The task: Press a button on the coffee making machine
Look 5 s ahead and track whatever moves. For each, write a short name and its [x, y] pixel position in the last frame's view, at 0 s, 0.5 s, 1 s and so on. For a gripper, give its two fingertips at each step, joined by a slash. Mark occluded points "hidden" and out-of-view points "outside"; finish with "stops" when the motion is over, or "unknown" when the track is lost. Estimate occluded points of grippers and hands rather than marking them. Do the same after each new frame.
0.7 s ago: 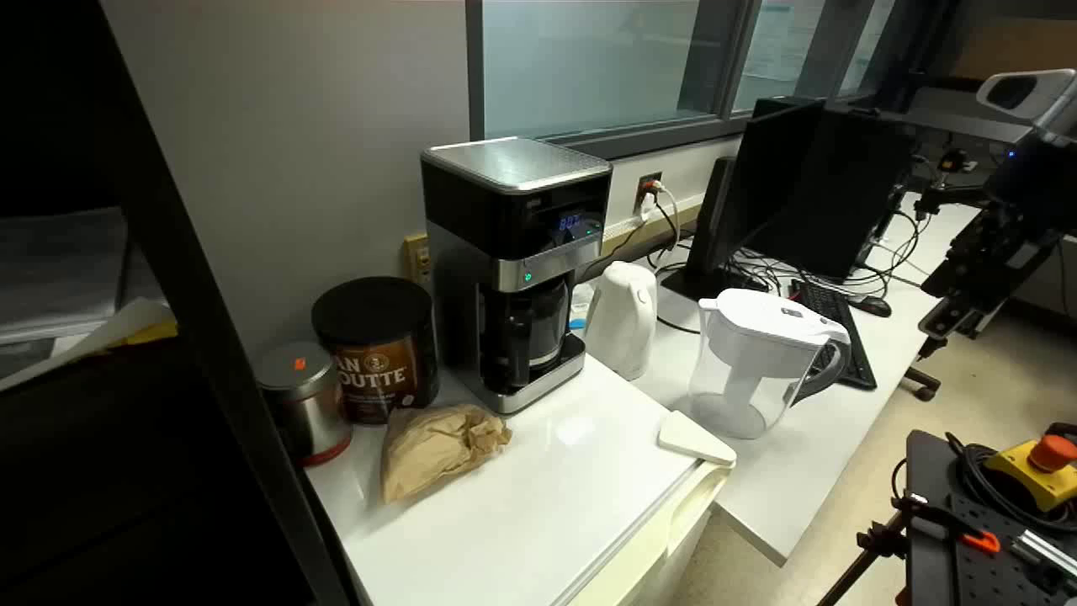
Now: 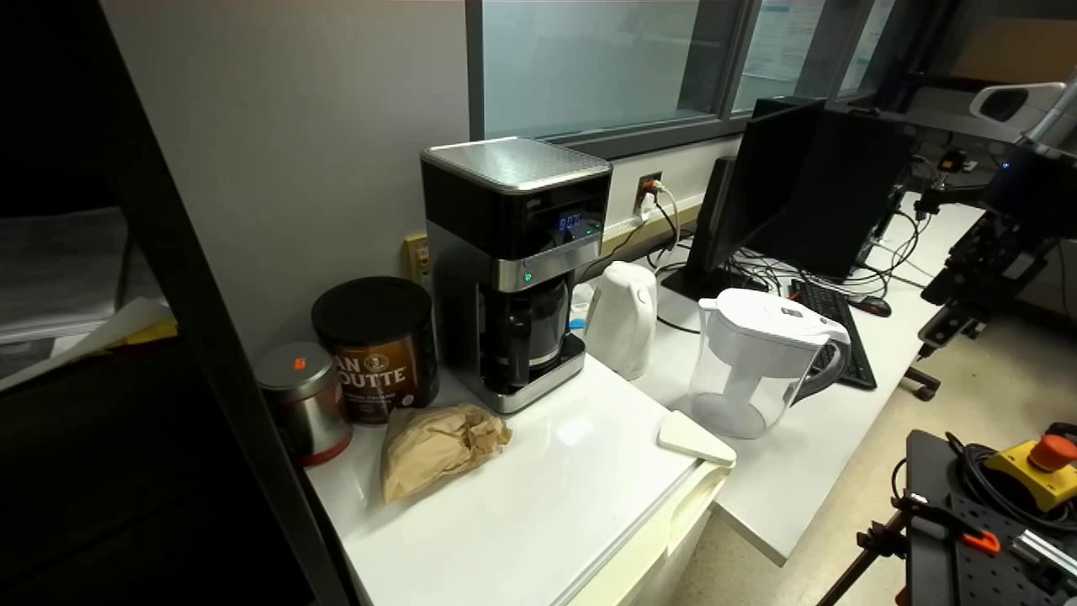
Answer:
gripper: [929, 301]/[925, 338] [926, 293]/[921, 330] [907, 283]/[900, 321] [865, 255]/[857, 299] [805, 249]/[803, 272] [755, 242]/[754, 243] [706, 235]/[706, 237] [660, 241]/[660, 243] [626, 246]/[626, 248] [608, 245]/[608, 247] [600, 247]/[600, 249]

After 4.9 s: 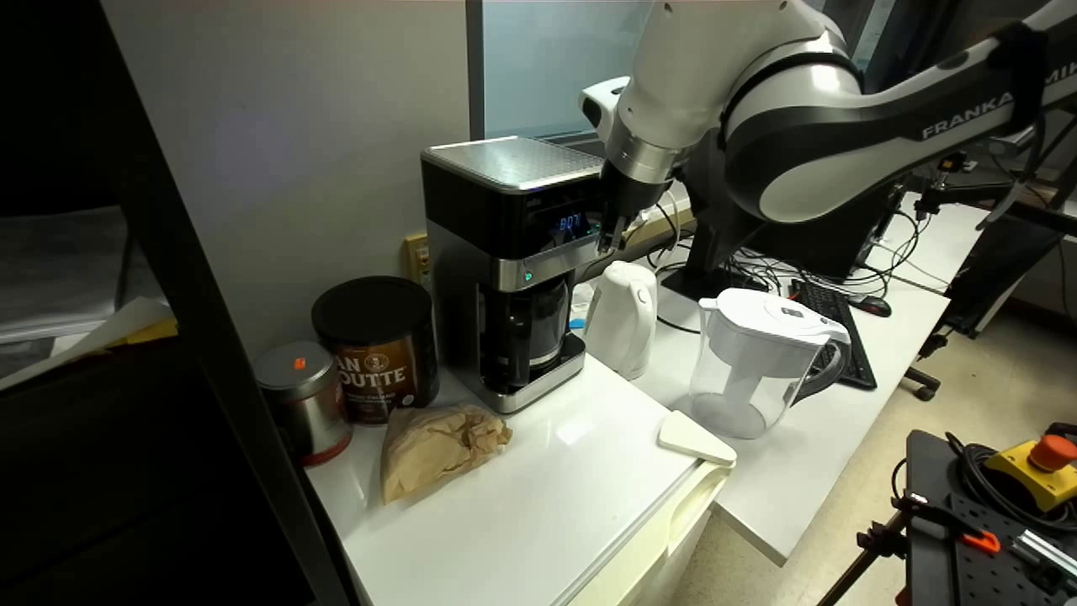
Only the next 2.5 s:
gripper: [602, 247]/[601, 249] [598, 247]/[597, 248] [598, 247]/[598, 248] [612, 252]/[612, 254] [643, 260]/[643, 262] [661, 262]/[661, 264]

